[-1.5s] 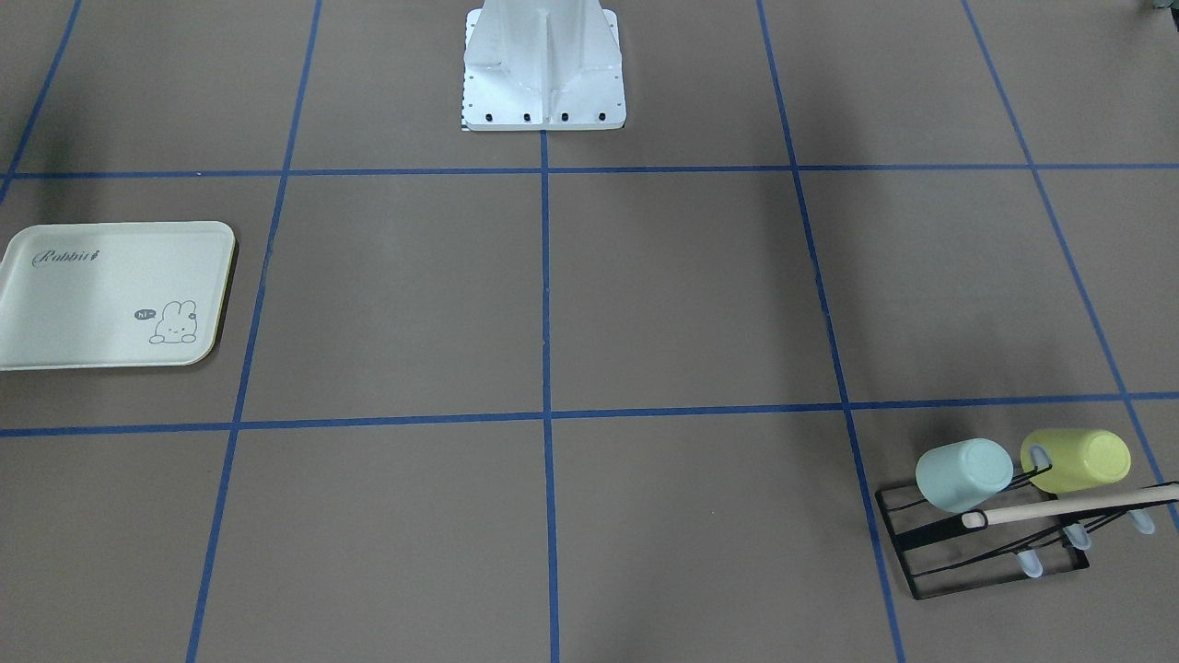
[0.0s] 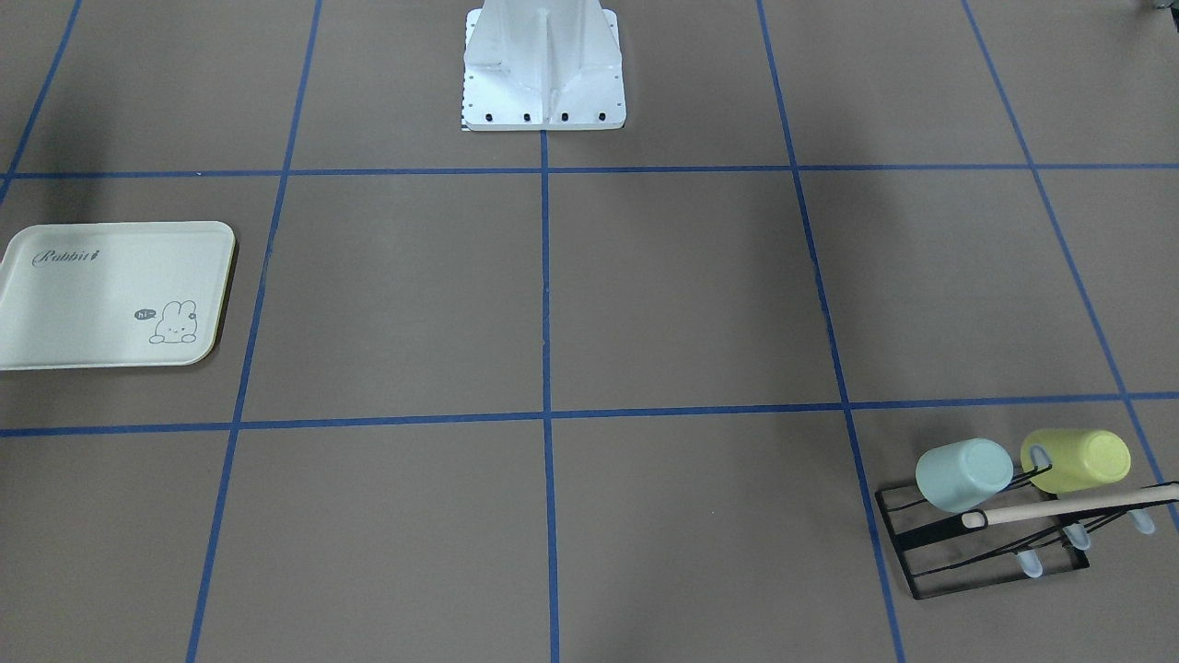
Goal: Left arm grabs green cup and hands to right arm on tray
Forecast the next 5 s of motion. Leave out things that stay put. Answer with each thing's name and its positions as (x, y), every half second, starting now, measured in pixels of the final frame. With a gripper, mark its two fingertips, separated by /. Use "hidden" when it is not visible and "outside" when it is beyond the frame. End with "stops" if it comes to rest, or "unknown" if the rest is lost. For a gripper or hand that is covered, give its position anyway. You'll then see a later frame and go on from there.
pale green cup: (963, 473) (963, 473) (963, 473) (963, 473) (963, 473) (963, 473) (963, 473) (966, 476) (975, 470) (990, 452) (956, 418)
robot's left gripper: outside outside outside/(1138, 293) (1092, 380)/(1010, 361) (1032, 415)/(952, 401) (1010, 451)/(931, 439) (1009, 478)/(931, 466) (996, 480)/(940, 472) (1002, 479)/(945, 471) (1028, 460)/(968, 452) (1030, 405)/(965, 397)

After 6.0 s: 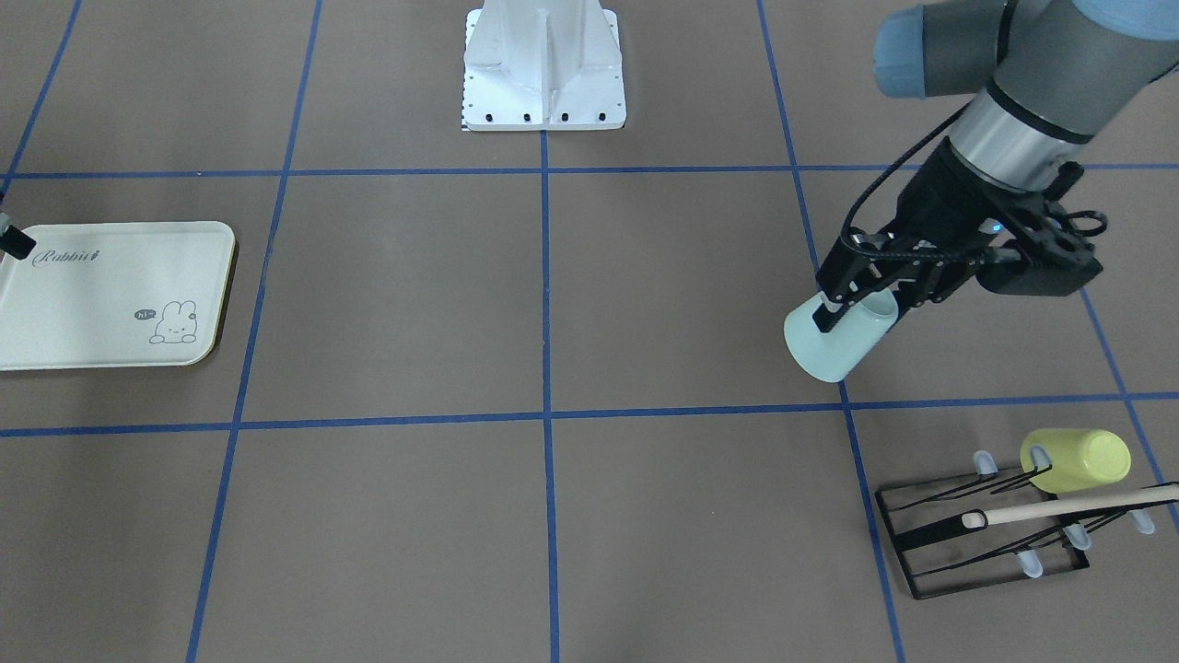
pale green cup: (840, 333) (755, 259) (670, 186) (586, 112) (568, 70) (550, 29) (531, 2) (512, 0) (497, 0) (482, 0) (470, 0)
robot's left gripper: (877, 329)/(826, 328) (769, 261)/(725, 257) (672, 192)/(636, 178) (611, 124)/(580, 98) (576, 50)/(551, 12) (564, 22)/outside outside outside outside outside outside
robot's right gripper: (32, 254)/outside (107, 248)/(68, 272) (182, 198)/(161, 240) (246, 93)/(239, 165) outside/(328, 80) outside/(378, 13) outside outside outside stops

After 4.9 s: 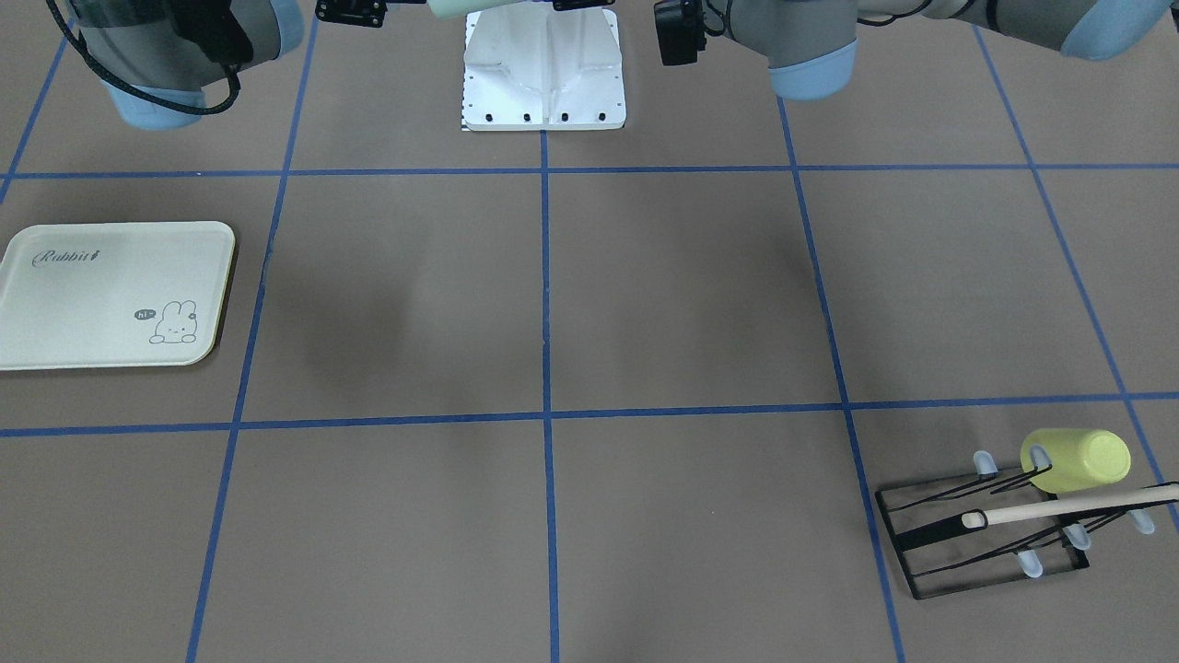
pale green cup: (472, 0) (467, 0) (463, 0) (461, 1) (462, 3) (462, 11) (429, 57) (386, 115) (276, 185) (163, 236) (50, 288)
robot's left gripper: outside (487, 4)/outside (482, 1)/outside outside outside (496, 11)/outside (516, 22)/outside (565, 80)/(536, 34) (640, 170)/(602, 141) (723, 204)/(668, 183) (864, 213)/(795, 200)
robot's right gripper: outside outside outside outside outside outside outside/(408, 1) (368, 83)/(368, 86) (239, 179)/(239, 180) (142, 254)/(140, 255) (54, 281)/(51, 281)

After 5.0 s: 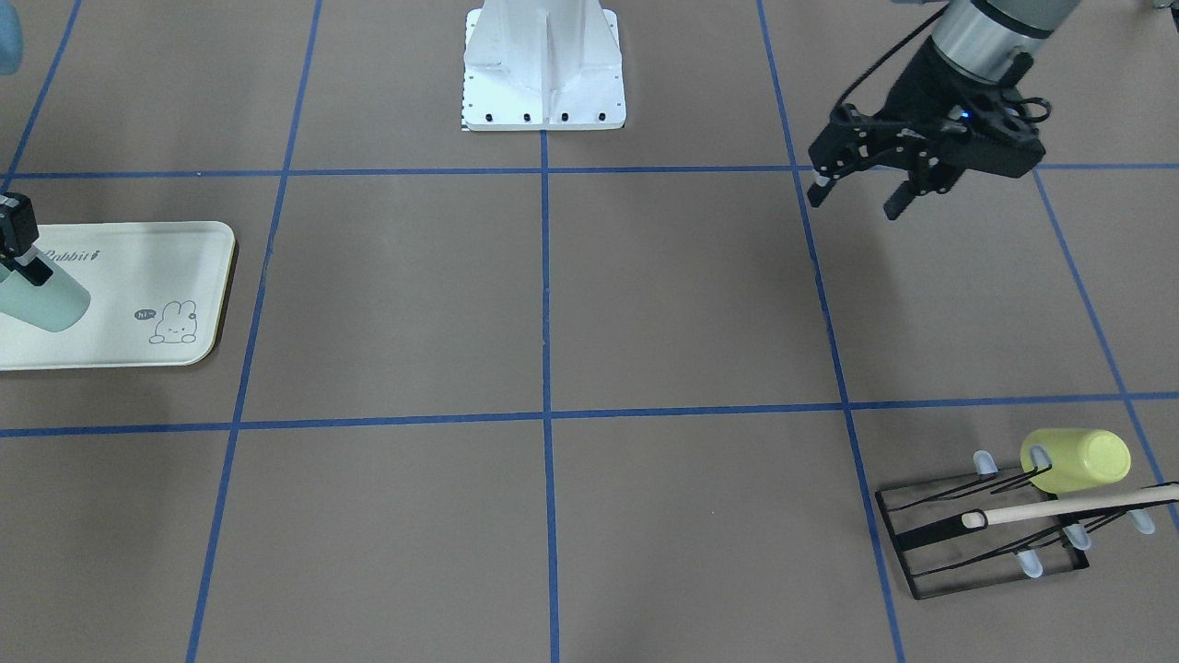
pale green cup: (39, 293) (17, 282) (25, 254) (51, 260) (81, 278) stops
robot's left gripper: (885, 215)/(815, 203) (1091, 218)/(1014, 205) outside/(1158, 179) outside outside outside outside outside outside stops
robot's right gripper: (49, 281)/(46, 281) (17, 269)/(14, 269) (32, 239)/(29, 238) (89, 260)/(85, 260) (127, 278)/(87, 280) (62, 254)/outside outside outside outside stops

